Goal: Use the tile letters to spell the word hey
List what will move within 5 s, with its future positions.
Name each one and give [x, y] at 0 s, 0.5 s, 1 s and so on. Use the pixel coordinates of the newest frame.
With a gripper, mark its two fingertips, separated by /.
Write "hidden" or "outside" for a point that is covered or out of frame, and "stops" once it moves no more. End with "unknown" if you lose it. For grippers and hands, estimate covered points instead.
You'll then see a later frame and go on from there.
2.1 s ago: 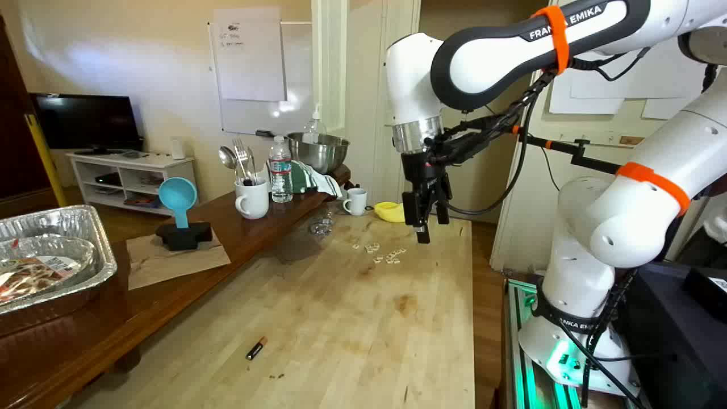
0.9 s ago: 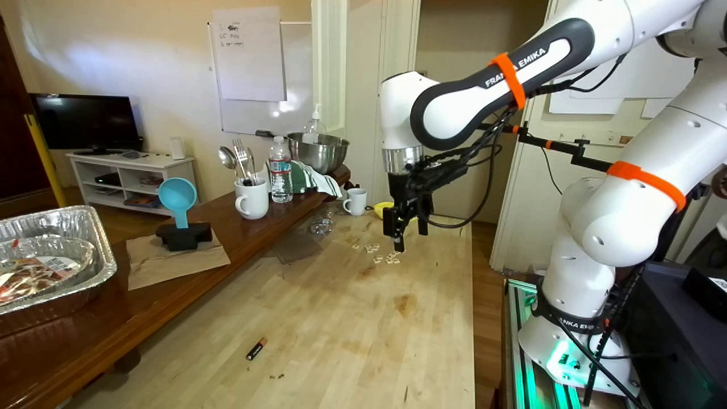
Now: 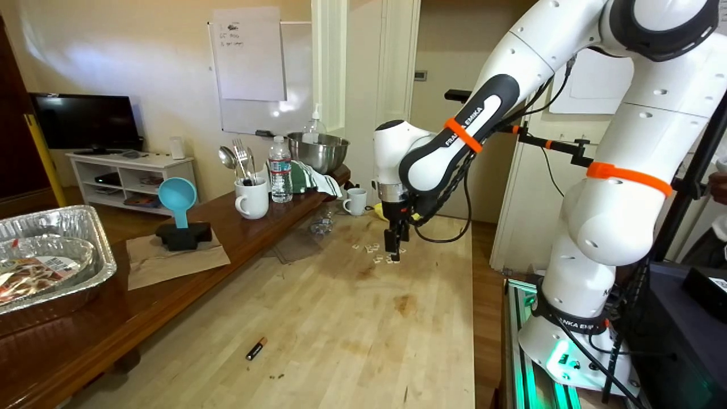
cream letter tile: [377, 260] [377, 260] [377, 260] hidden hidden [377, 260] [377, 260] [376, 261] [373, 264] [369, 268] [366, 271]
gripper: [405, 241]/[396, 259] [404, 241]/[395, 260] [393, 240]/[383, 257] [387, 248]/[381, 265] [377, 259]/[375, 267] [373, 263]/[373, 263] [376, 257]/[376, 257] [377, 257]/[377, 257] [378, 261]/[378, 261] [372, 265]/[372, 265] [365, 273]/[365, 273]

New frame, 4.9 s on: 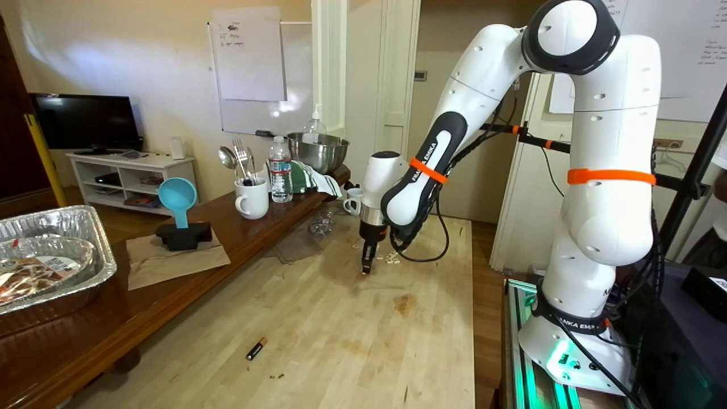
cream letter tile: [379, 258] [379, 258] [379, 258] [379, 258] [379, 258] [379, 258] [377, 259] [374, 261] [370, 264] [367, 265] [363, 268]
gripper: [366, 271]/[366, 272] [366, 270]/[366, 270] [366, 263]/[366, 263] [374, 250]/[374, 250] [381, 253]/[381, 254] [381, 254]/[381, 254] [379, 253]/[379, 253] [376, 255]/[376, 256] [371, 259]/[371, 259] [368, 262]/[367, 262] [364, 265]/[364, 265]

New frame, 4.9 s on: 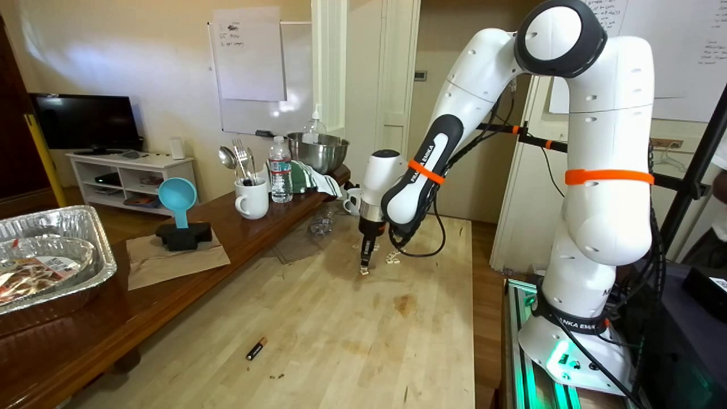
gripper: [365, 264]/[365, 264] [363, 266]/[363, 266] [363, 266]/[363, 266] [363, 266]/[363, 266] [363, 266]/[363, 267] [363, 267]/[363, 267] [363, 267]/[363, 267] [364, 268]/[364, 268] [365, 268]/[365, 268] [364, 262]/[364, 262] [369, 250]/[369, 250]

